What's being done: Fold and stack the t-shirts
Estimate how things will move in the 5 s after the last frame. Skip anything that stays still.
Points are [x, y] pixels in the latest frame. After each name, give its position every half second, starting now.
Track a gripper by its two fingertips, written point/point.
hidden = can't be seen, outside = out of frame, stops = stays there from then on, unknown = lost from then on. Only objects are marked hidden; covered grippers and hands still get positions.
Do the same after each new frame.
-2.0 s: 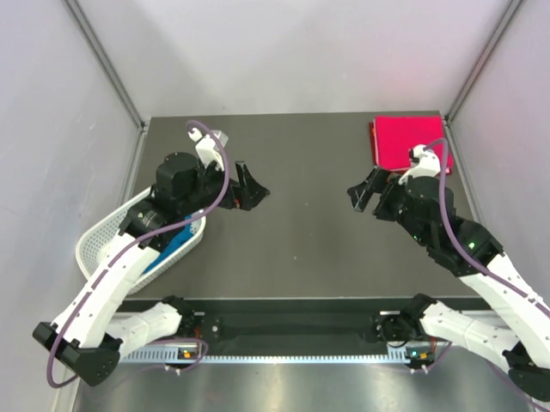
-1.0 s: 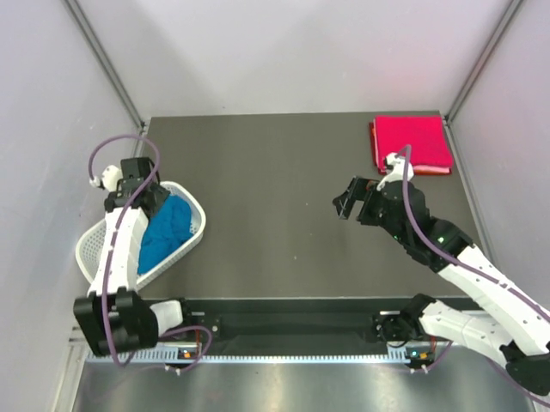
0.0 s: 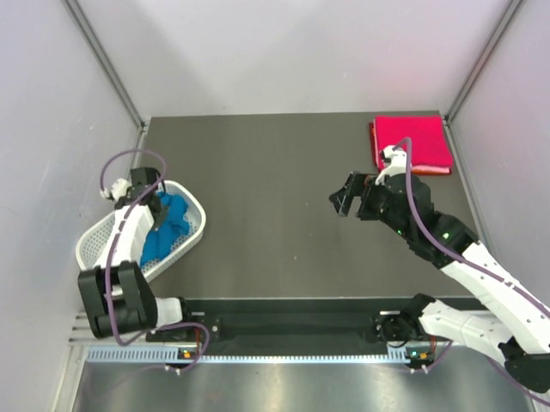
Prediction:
blue t-shirt: [157, 226] [150, 147] [244, 192] [321, 229] [321, 229] [321, 229] [321, 229] [321, 229] [321, 229] [320, 222] [318, 204]
robot's left gripper: [158, 222]/[158, 222] [132, 104]/[132, 104] [283, 89]/[283, 89] [240, 229]/[258, 224] [244, 221]/[263, 218] [246, 220]/[260, 218] [242, 217]/[254, 214] [248, 215]/[253, 214] [252, 215]/[252, 215] [253, 204]/[253, 204] [263, 130]/[263, 130]
robot's right gripper: [332, 195]/[361, 196] [336, 192]/[365, 193] [342, 191]/[372, 193] [356, 219]/[385, 230] [360, 209]/[380, 219] [330, 204]/[347, 209] [287, 199]/[299, 208] [283, 198]/[293, 207] [283, 200]/[289, 207] [295, 195]/[295, 195] [385, 125]/[385, 125]

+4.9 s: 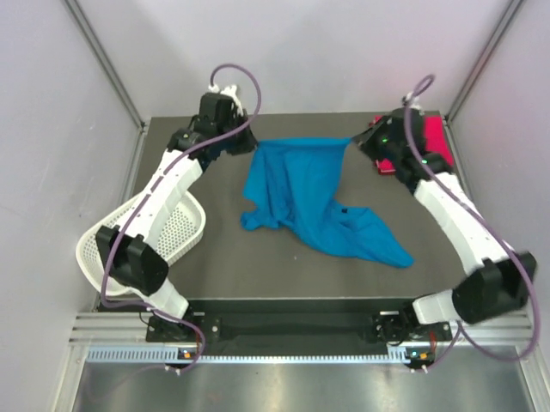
blue t-shirt: [316, 203] [323, 208] [319, 222] [319, 227] [319, 228] [316, 232] [314, 234] [314, 234] [314, 234] [314, 229] [324, 231]
robot's left gripper: [256, 144]/[256, 144] [261, 156]/[261, 156] [237, 197]/[237, 197] [236, 218]/[236, 218] [237, 222]/[237, 222] [236, 242]/[236, 242] [239, 253]/[239, 253] [238, 251]/[238, 251] [239, 245]/[239, 245] [239, 228]/[239, 228] [245, 234]/[245, 234]
robot's right gripper: [356, 139]/[356, 139] [381, 152]/[381, 152] [318, 201]/[318, 201] [328, 230]/[328, 230] [326, 239]/[326, 239] [337, 247]/[353, 250] [327, 197]/[342, 201] [310, 196]/[323, 199] [310, 193]/[323, 195] [331, 189]/[331, 189] [389, 220]/[389, 220]

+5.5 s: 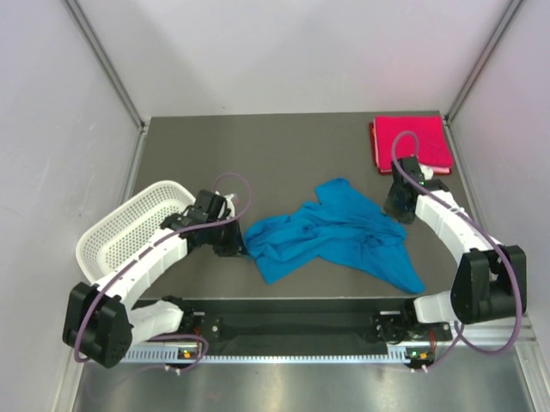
robot's left gripper: [249, 255]/[249, 255] [244, 244]/[244, 244] [245, 246]/[245, 246] [245, 245]/[245, 245] [247, 235]/[247, 235] [244, 248]/[244, 248] [244, 248]/[244, 248] [244, 248]/[244, 248] [244, 248]/[244, 248] [245, 248]/[245, 248] [247, 244]/[247, 244]
robot's right gripper: [388, 215]/[398, 219] [346, 177]/[357, 177] [339, 176]/[347, 178] [344, 179]/[344, 179] [358, 164]/[359, 164] [360, 209]/[373, 211] [358, 202]/[365, 205] [356, 203]/[364, 206] [356, 203]/[365, 206] [360, 206]/[361, 206] [363, 195]/[363, 195]

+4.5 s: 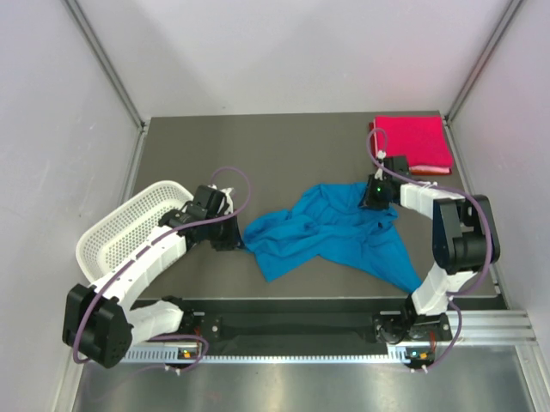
blue t-shirt: [337, 233] [337, 232] [350, 212] [355, 211] [342, 229] [342, 229] [342, 229] [342, 229] [342, 229] [338, 213] [348, 198]
robot's left gripper: [245, 248]/[245, 248] [247, 244]/[247, 244] [257, 196]/[257, 196] [255, 192]/[255, 192] [237, 240]/[252, 237] [251, 198]/[260, 196] [250, 205]/[259, 203] [253, 203]/[261, 202] [260, 201]/[260, 201] [256, 159]/[256, 159] [190, 96]/[190, 96]
robot's right gripper: [360, 206]/[361, 206] [363, 193]/[363, 193] [391, 146]/[391, 146] [461, 120]/[461, 120] [431, 215]/[431, 215] [416, 214]/[416, 214] [408, 208]/[408, 208] [406, 208]/[406, 208] [407, 207]/[407, 207] [417, 174]/[417, 174] [489, 95]/[489, 95]

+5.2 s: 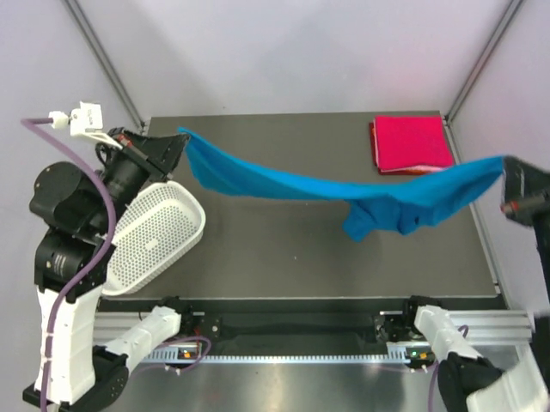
blue t-shirt: [352, 191] [329, 249] [317, 239] [310, 217] [323, 177] [350, 146] [351, 193] [324, 241] [305, 223] [306, 211] [304, 211]
robot's left gripper: [188, 131]/[188, 131] [183, 117]/[183, 117] [219, 155]/[219, 155] [220, 156]/[220, 156] [215, 118]/[215, 118] [184, 94]/[184, 94] [142, 96]/[142, 96] [215, 127]/[215, 127] [226, 146]/[226, 146] [219, 136]/[219, 136] [211, 137]/[211, 137]
robot's right gripper: [513, 153]/[513, 153] [528, 137]/[528, 137] [396, 130]/[396, 130] [355, 104]/[355, 104] [381, 80]/[381, 80] [505, 74]/[505, 74] outside [403, 93]/[403, 93] [354, 116]/[354, 116] [353, 103]/[353, 103] [359, 120]/[359, 120]

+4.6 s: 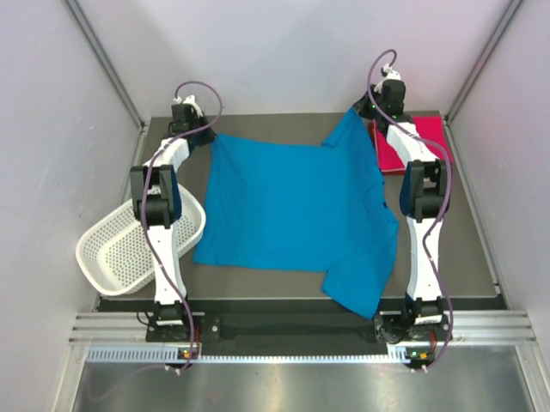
blue t-shirt: [306, 210] [304, 212] [302, 215] [302, 224] [302, 226] stops
robot's left gripper: [215, 136]/[215, 136] [213, 137]/[213, 137] [211, 144]/[211, 144] [208, 156]/[208, 156] [215, 169]/[215, 169] [209, 175]/[209, 175] [203, 182]/[205, 182] [201, 171]/[207, 171] [215, 180]/[220, 179] [216, 183]/[220, 182] [242, 176]/[246, 175]
robot's right gripper: [353, 106]/[353, 106] [363, 119]/[363, 119] [374, 150]/[374, 150] [387, 171]/[387, 171] [385, 195]/[385, 195] [385, 202]/[385, 202] [382, 214]/[382, 214] [381, 215]/[381, 215] [379, 228]/[379, 228] [377, 213]/[387, 219] [381, 176]/[390, 178]

